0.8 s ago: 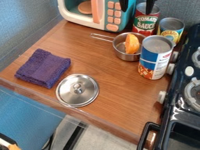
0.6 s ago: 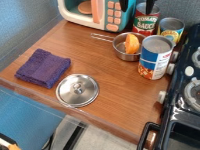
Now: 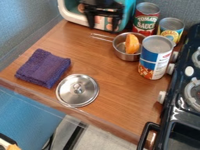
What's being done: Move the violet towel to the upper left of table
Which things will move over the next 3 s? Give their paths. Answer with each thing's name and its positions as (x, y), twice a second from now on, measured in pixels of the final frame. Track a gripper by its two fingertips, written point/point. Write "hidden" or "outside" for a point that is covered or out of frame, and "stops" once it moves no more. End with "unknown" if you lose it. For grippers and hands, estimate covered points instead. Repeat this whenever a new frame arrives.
violet towel: (43, 68) (43, 68) (43, 68) (44, 67) (59, 55) (74, 42) (75, 40)
black robot gripper: (92, 28)/(114, 31) (53, 40)/(74, 45) (35, 54)/(55, 59) (31, 62)/(51, 68) (47, 52)/(65, 56) (62, 40)/(80, 43) (63, 37)/(80, 40)

